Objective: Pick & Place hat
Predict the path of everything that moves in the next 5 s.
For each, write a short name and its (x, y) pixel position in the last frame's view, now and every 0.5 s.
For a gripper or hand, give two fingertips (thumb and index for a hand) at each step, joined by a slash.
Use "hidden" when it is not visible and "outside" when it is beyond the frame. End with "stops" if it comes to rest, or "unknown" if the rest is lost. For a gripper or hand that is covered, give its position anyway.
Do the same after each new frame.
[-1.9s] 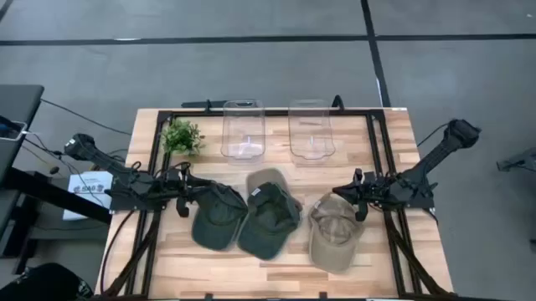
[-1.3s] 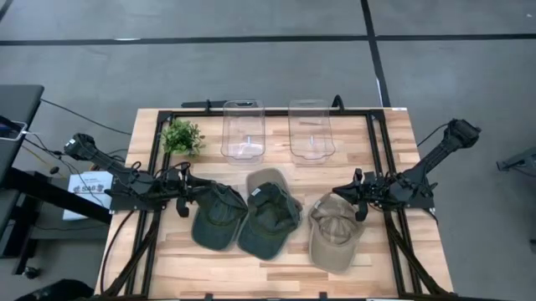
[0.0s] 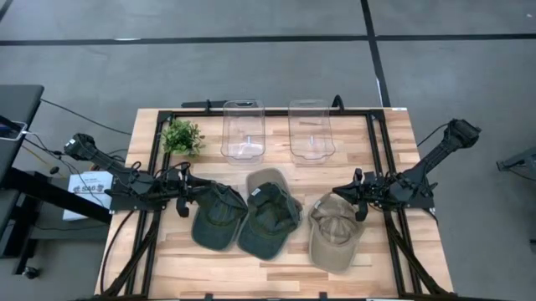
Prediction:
robot's left gripper: (211, 182)/(212, 188) (211, 182)/(212, 188) (211, 182)/(212, 188) (211, 182)/(212, 188) (211, 182)/(212, 188) (211, 182)/(212, 188) (211, 182)/(211, 188) (205, 165)/(206, 171) (220, 191)/(219, 197) (247, 205)/(247, 212) (251, 203)/(251, 210)
robot's right gripper: (332, 190)/(332, 190) (332, 190)/(332, 190) (332, 190)/(332, 190) (332, 190)/(332, 190) (332, 190)/(332, 190) (332, 187)/(332, 187) (331, 176)/(331, 176) (328, 176)/(328, 176) (325, 191)/(325, 191) (319, 195)/(319, 195) (319, 192)/(319, 192)

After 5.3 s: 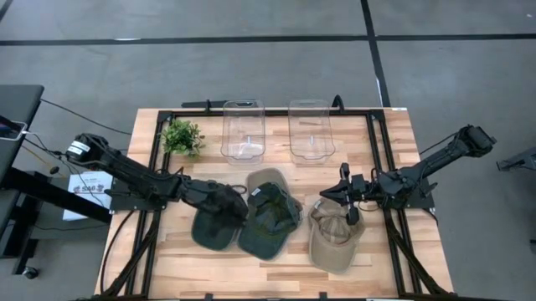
dark green baseball cap: (270, 220) (270, 220) (270, 220) (270, 220) (270, 220) (270, 220) (270, 220) (268, 219) (271, 222) (274, 225) (275, 194)
robot's left gripper: (246, 223)/(245, 228) (242, 219)/(242, 224) (239, 218)/(240, 223) (238, 223)/(241, 227) (239, 220)/(241, 225) (241, 221)/(243, 226) (242, 220)/(244, 224) (243, 223)/(246, 228) (247, 224)/(247, 225) (252, 225)/(252, 226) (251, 198)/(251, 198)
robot's right gripper: (319, 194)/(319, 194) (319, 192)/(319, 192) (319, 192)/(319, 192) (319, 193)/(319, 193) (319, 193)/(319, 193) (319, 193)/(319, 193) (319, 193)/(319, 193) (319, 193)/(319, 193) (319, 193)/(319, 193) (319, 193)/(319, 193) (323, 168)/(323, 168)

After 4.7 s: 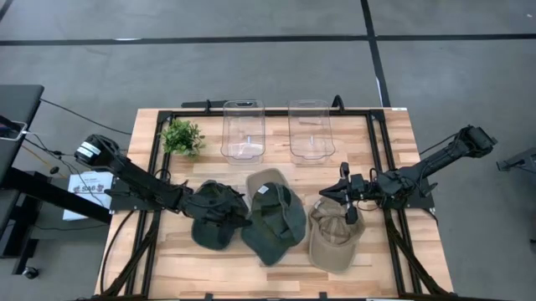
dark green baseball cap: (275, 222) (276, 176) (299, 191) (298, 193) (298, 197) (295, 199) (295, 200) (295, 200) (295, 201) stops
robot's left gripper: (252, 222)/(252, 222) (254, 183)/(254, 183) (275, 193)/(275, 194) (275, 194)/(275, 194) (272, 200)/(272, 200) stops
robot's right gripper: (319, 192)/(319, 192) (334, 150)/(334, 150) (326, 135)/(326, 135) (292, 157)/(292, 157) (310, 145)/(310, 145) (305, 147)/(305, 147) (302, 150)/(310, 143) (307, 146)/(319, 135) (296, 156)/(308, 141) (291, 162)/(300, 146) (290, 178)/(297, 160)

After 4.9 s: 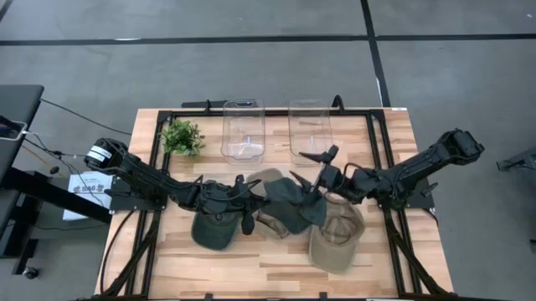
robot's right gripper: (289, 173)/(298, 155) (290, 177)/(298, 159) (289, 174)/(297, 157) (290, 165)/(300, 150) (286, 160)/(293, 145) (285, 160)/(290, 148) (291, 170)/(295, 153) (283, 171)/(290, 154) (285, 185)/(290, 166) (297, 183)/(306, 162) (310, 158)/(325, 141)

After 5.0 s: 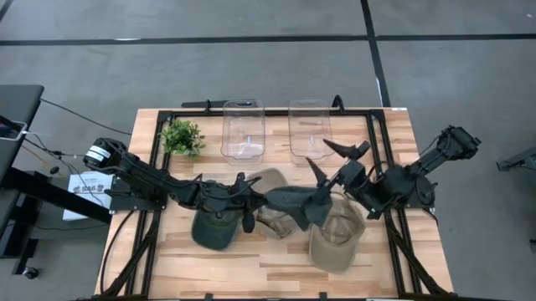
dark green baseball cap: (299, 205) (293, 198) (292, 196) (290, 203) (291, 202) (289, 193) (288, 187) (290, 192) stops
robot's left gripper: (270, 199)/(270, 200) (267, 196)/(268, 197) (268, 197)/(268, 198) (267, 203)/(268, 204) (266, 208)/(266, 209) (266, 205)/(266, 206) (262, 190)/(262, 191) (264, 195)/(264, 196) stops
robot's right gripper: (310, 158)/(325, 141) (339, 145)/(351, 128) (313, 215)/(318, 192) (288, 211)/(291, 194) (301, 173)/(302, 171) (307, 171)/(308, 170) (309, 214)/(309, 214) (298, 207)/(301, 196) (300, 194)/(306, 176) (301, 182)/(308, 165) (299, 183)/(304, 169)

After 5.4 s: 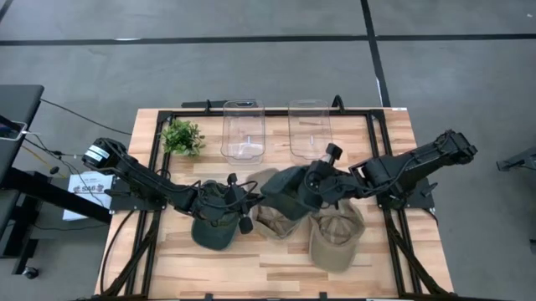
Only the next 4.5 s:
dark green baseball cap: (290, 191) (293, 184) (312, 164) (314, 135) (317, 108) (314, 118) (315, 116) (314, 115) (309, 115) (309, 110)
human hand: outside outside outside outside outside outside outside outside (344, 293)/(353, 285) (344, 285)/(352, 270)
robot's right gripper: (302, 167)/(302, 166) (302, 166)/(302, 166) (312, 144)/(312, 144) (322, 105)/(322, 105) (319, 93)/(319, 93) (315, 100)/(315, 100) (323, 93)/(323, 93) (316, 98)/(316, 98) (303, 96)/(303, 96) (306, 90)/(308, 86)

